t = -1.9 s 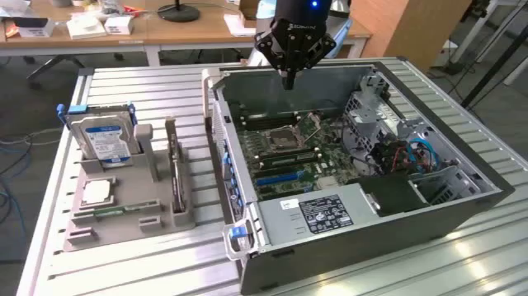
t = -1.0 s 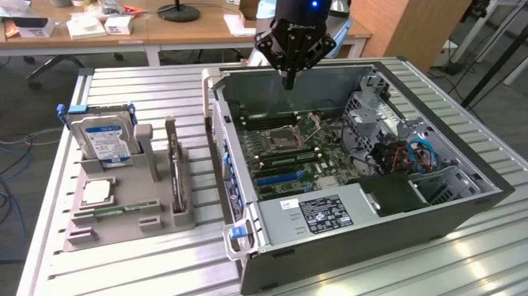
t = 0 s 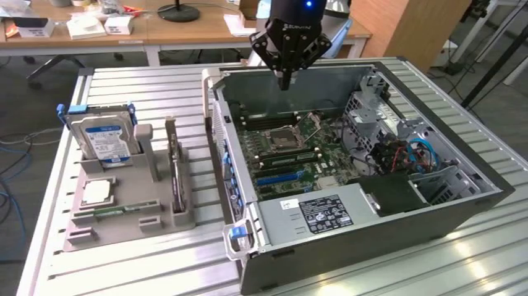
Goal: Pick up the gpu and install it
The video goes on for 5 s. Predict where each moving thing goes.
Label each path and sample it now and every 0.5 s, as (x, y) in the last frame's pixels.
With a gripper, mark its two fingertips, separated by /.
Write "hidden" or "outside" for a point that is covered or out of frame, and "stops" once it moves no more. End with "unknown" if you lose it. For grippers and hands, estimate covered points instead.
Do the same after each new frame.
black robot gripper: (281, 90)/(286, 90) (277, 90)/(282, 90) (270, 91)/(275, 91) (263, 91)/(268, 91) (254, 92)/(259, 92) (246, 93)/(251, 93) (237, 94)/(242, 94) (227, 95)/(232, 95) (218, 96)/(223, 96) (208, 97)/(213, 97) (199, 98)/(204, 98)

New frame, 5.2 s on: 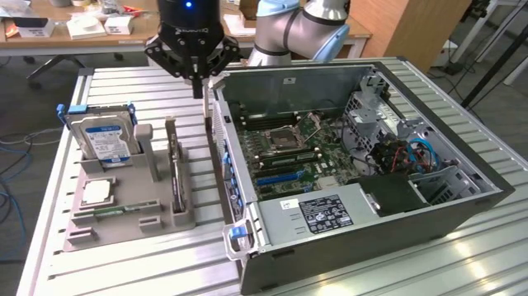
black robot gripper: (196, 98)/(200, 98) (186, 99)/(192, 99) (179, 100)/(185, 99) (172, 100)/(178, 100) (167, 101)/(173, 101) (163, 101)/(168, 101) (160, 102)/(165, 101) (159, 103)/(164, 103) (159, 106)/(165, 105) (159, 108)/(165, 107) (159, 111)/(165, 110)

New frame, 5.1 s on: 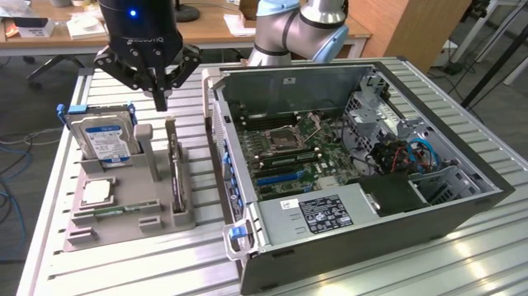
black robot gripper: (159, 111)/(165, 110) (159, 111)/(165, 110) (157, 111)/(167, 110) (153, 111)/(171, 110) (148, 111)/(177, 109) (148, 112)/(177, 110) (148, 115)/(177, 113) (149, 118)/(178, 117) (147, 119)/(180, 117) (145, 119)/(182, 117) (142, 120)/(184, 118)

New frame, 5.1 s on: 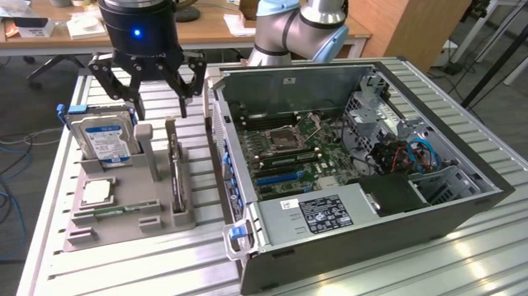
black robot gripper: (142, 120)/(184, 118) (143, 124)/(185, 121) (144, 127)/(185, 124) (144, 129)/(186, 127) (144, 133)/(186, 131) (145, 137)/(187, 134) (146, 142)/(187, 139) (147, 146)/(188, 143) (149, 149)/(188, 147) (150, 153)/(189, 149) (150, 155)/(189, 152)

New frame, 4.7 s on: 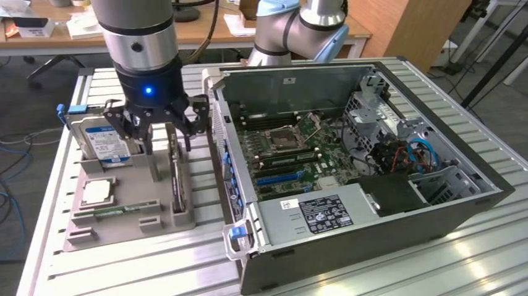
black robot gripper: (150, 154)/(189, 150) (151, 156)/(189, 153) (151, 159)/(189, 156) (152, 162)/(190, 159) (152, 164)/(190, 161) (153, 167)/(190, 163) (154, 169)/(190, 166) (154, 171)/(191, 168) stops

